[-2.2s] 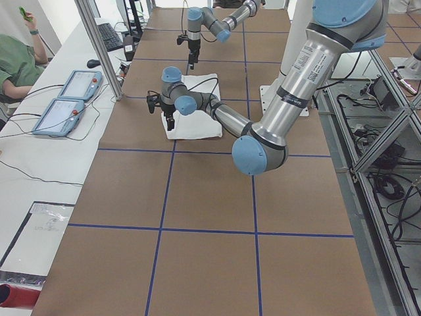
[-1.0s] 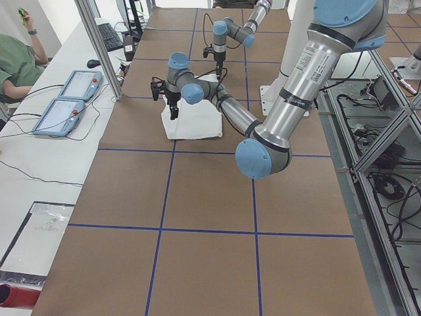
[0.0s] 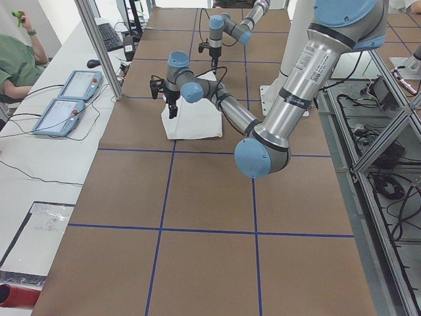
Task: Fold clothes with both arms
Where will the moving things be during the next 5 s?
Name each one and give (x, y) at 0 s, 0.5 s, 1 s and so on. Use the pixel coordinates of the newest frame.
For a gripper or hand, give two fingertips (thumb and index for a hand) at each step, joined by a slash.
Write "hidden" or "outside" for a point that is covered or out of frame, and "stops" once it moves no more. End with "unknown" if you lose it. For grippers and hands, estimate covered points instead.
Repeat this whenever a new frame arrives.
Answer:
white folded cloth: (193, 106) (196, 102) (207, 94) (219, 86) (228, 81) (234, 80) (240, 79) stops
green-handled reacher stick: (24, 24) (24, 22) (29, 23) (35, 23) stops
human hand: (22, 16)/(18, 18) (22, 15)/(18, 18) (25, 15)/(21, 18) (29, 16)/(25, 19) (32, 16)/(28, 19) (33, 15)/(30, 18) (35, 15)/(32, 18) (33, 15)/(30, 18) stops
robot's left gripper: (171, 118)/(168, 104) (171, 118)/(168, 104) (171, 116)/(169, 102) (171, 115)/(168, 101) (170, 114)/(167, 100) (172, 112)/(169, 98) (194, 108)/(191, 95) (225, 104)/(219, 92) (239, 106)/(232, 96) (244, 108)/(237, 100) (239, 107)/(237, 104)
robot's right gripper: (215, 75)/(215, 75) (223, 70)/(223, 70) (230, 65)/(230, 65) (251, 61)/(251, 61) (277, 62)/(277, 62) (281, 64)/(281, 61) (255, 63)/(257, 57) (234, 52)/(236, 49) (229, 48)/(231, 46) stops

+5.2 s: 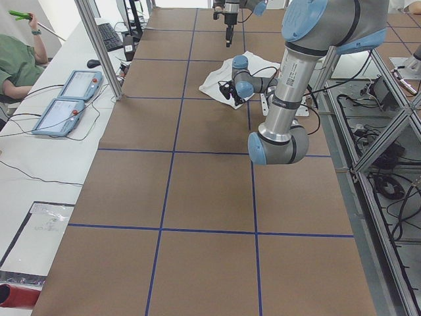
white folded cloth: (240, 79) (229, 84) (219, 89) (207, 94) (195, 96) stops
green-handled reacher stick: (37, 23) (36, 23) (35, 23) (35, 23) (35, 23) (33, 24) (32, 25) (24, 23) (19, 22) stops
human hand: (31, 14)/(28, 17) (32, 14)/(29, 17) (33, 14)/(30, 17) (33, 14)/(29, 17) (30, 16)/(26, 18) (29, 15)/(25, 18) (28, 15)/(24, 18) (22, 15)/(18, 18) (20, 15)/(15, 19) stops
robot's left gripper: (237, 106)/(237, 106) (220, 107)/(219, 107) (195, 109)/(195, 109) (168, 110)/(168, 110) (154, 104)/(154, 104) (148, 106)/(147, 100) (153, 116)/(152, 102) (171, 113)/(170, 98) (186, 107)/(185, 92) (189, 107)/(188, 92) (191, 107)/(190, 92)
robot's right gripper: (228, 48)/(230, 45) (228, 48)/(230, 45) (227, 49)/(229, 46) (226, 50)/(228, 47) (226, 50)/(228, 47) (221, 53)/(223, 49) (213, 60)/(216, 56) (214, 73)/(215, 66) (220, 87)/(219, 77) (227, 89)/(225, 79) (231, 90)/(229, 79)

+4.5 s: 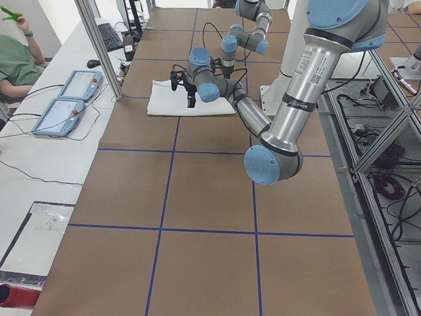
robot's right gripper: (227, 89)/(226, 79) (231, 90)/(229, 79) (233, 89)/(230, 78) (232, 88)/(229, 77) (229, 83)/(226, 72) (228, 76)/(225, 66) (224, 75)/(221, 64) (221, 79)/(217, 70) (217, 85)/(213, 75) (215, 87)/(211, 77) (214, 87)/(210, 77)

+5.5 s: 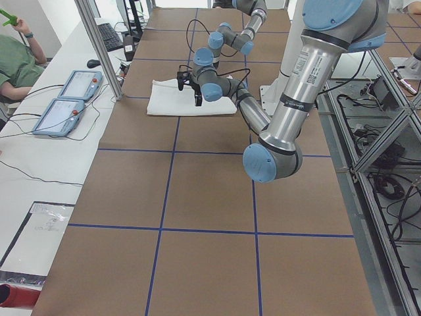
robot's left gripper: (197, 106)/(196, 91) (197, 105)/(196, 90) (197, 105)/(196, 90) (197, 105)/(196, 90) (197, 105)/(195, 90) (197, 105)/(195, 90) (197, 104)/(195, 89) (196, 103)/(195, 88) (197, 102)/(195, 87) (206, 102)/(203, 87) (233, 105)/(228, 92)
robot's right gripper: (212, 84)/(209, 74) (211, 72)/(207, 62) (205, 75)/(201, 66) (206, 85)/(202, 75) (207, 88)/(203, 78) (207, 88)/(203, 78) (204, 82)/(200, 72) (204, 78)/(200, 68) (201, 74)/(198, 64) (203, 68)/(200, 60) (206, 66)/(204, 58)

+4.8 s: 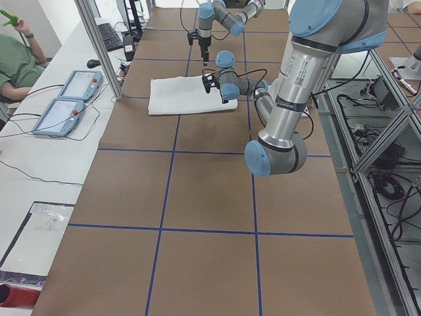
robot's left gripper: (223, 103)/(219, 89) (237, 109)/(232, 97) (237, 110)/(232, 99) (236, 111)/(232, 101) (235, 108)/(232, 102) (234, 105)/(233, 105) (232, 105)/(232, 104) (230, 103)/(230, 103) stops
robot's right gripper: (206, 66)/(203, 58) (207, 65)/(205, 58) (207, 65)/(205, 58) (207, 66)/(205, 58) (207, 66)/(205, 58) (206, 66)/(205, 58) (211, 70)/(213, 63) (219, 77)/(223, 70) (222, 79)/(227, 72) (225, 79)/(230, 72) (230, 82)/(235, 75)

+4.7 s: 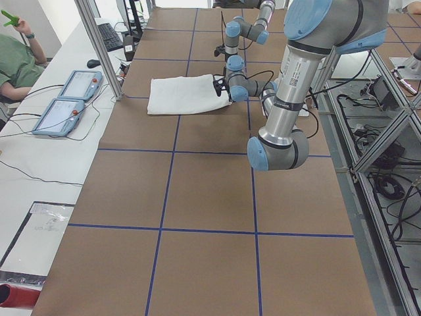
white folded cloth: (190, 94) (190, 94) (190, 94) (190, 94) (190, 94) (190, 94) (190, 94) (191, 94) (191, 94) (196, 94) (205, 95)
green-handled reacher stick: (16, 26) (16, 26) (16, 26) (16, 26) (16, 26) (16, 26) (16, 26) (16, 26) (17, 29) (19, 39) (23, 53)
human hand: (18, 20)/(14, 24) (18, 20)/(14, 24) (18, 20)/(14, 24) (18, 20)/(14, 24) (18, 20)/(14, 24) (18, 20)/(14, 24) (18, 20)/(14, 24) (18, 20)/(14, 24) (19, 22)/(15, 26) (22, 31)/(17, 35) (25, 44)/(20, 48)
robot's left gripper: (230, 101)/(230, 101) (230, 101)/(230, 100) (231, 100)/(230, 100) (231, 100)/(231, 99) (231, 99)/(231, 99) (231, 99)/(231, 99) (231, 99)/(231, 99) (231, 99)/(231, 98) (231, 98)/(231, 98) (235, 93)/(235, 93) (252, 90)/(252, 90)
robot's right gripper: (227, 80)/(233, 73) (229, 82)/(235, 75) (228, 83)/(233, 76) (228, 84)/(233, 76) (230, 85)/(235, 77) (230, 85)/(236, 78) (231, 85)/(236, 78) (231, 83)/(232, 81) (230, 81)/(230, 81) (233, 78)/(233, 77) (250, 74)/(250, 74)

